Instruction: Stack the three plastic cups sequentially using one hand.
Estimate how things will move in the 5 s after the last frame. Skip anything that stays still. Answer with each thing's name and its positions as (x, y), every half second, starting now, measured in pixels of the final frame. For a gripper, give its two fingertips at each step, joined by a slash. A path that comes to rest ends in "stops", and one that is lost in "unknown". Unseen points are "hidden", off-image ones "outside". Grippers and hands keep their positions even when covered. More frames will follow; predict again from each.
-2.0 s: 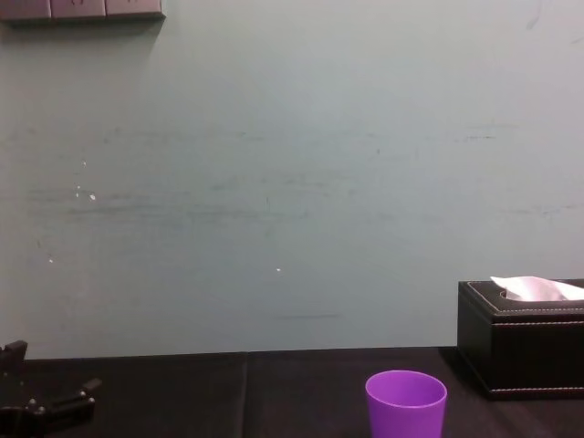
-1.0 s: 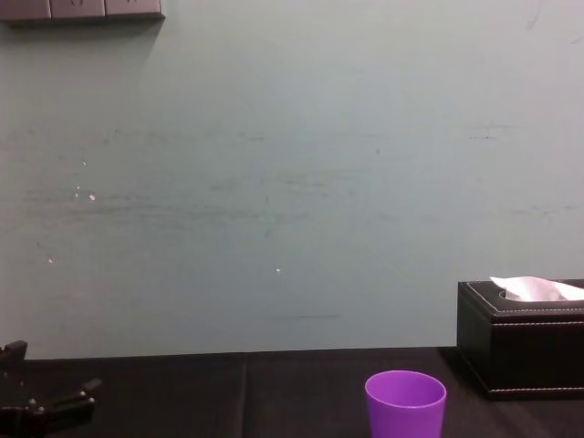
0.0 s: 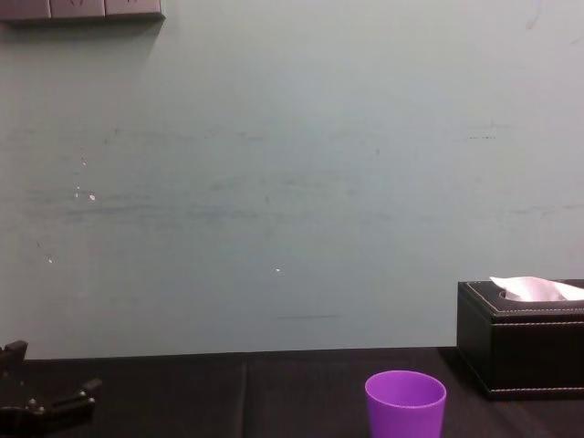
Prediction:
blue plastic cup: hidden hidden (549, 363) (475, 325) (437, 323) (426, 333) (414, 336) (407, 346) (405, 372) (403, 398) (402, 414)
right gripper: outside outside (540, 357)/(562, 320) (458, 316)/(486, 286) (419, 313)/(449, 286) (406, 325)/(437, 297) (395, 328)/(426, 301) (388, 332)/(420, 306) (388, 337)/(421, 308) (388, 341)/(422, 310) (390, 343)/(424, 311)

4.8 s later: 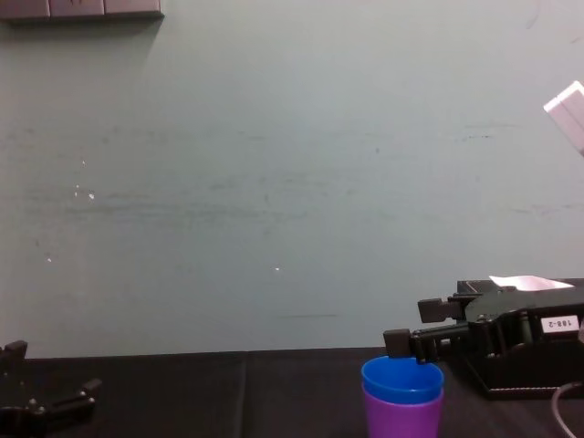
right gripper: (388, 344)/(422, 311) (392, 341)/(426, 310) (433, 349)/(459, 314) (513, 396)/(521, 355) (546, 436)/(545, 427) outside outside outside outside outside outside

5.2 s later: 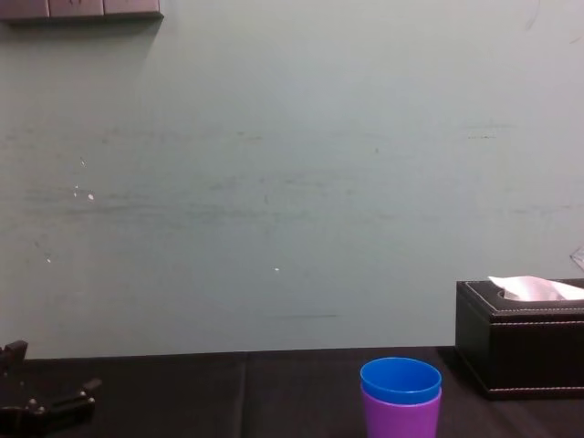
yellow-green plastic cup: hidden (448, 436) (464, 342) (439, 312) (421, 308) (408, 317) (406, 329) (404, 338) (404, 350) (402, 402) (402, 402)
right gripper: outside (436, 436)/(465, 406) (449, 338)/(476, 303) (423, 309)/(452, 280) (406, 304)/(435, 278) (392, 313)/(421, 288) (389, 324)/(418, 300) (387, 334)/(415, 309) stops

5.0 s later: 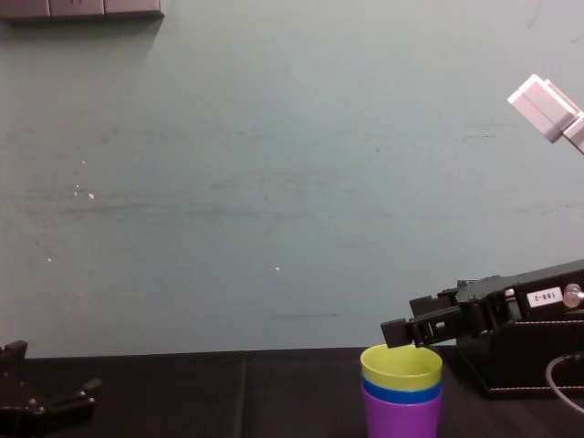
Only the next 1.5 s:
right gripper: (386, 334)/(413, 309) (431, 306)/(462, 284) (491, 344)/(529, 319) (513, 370)/(554, 343)

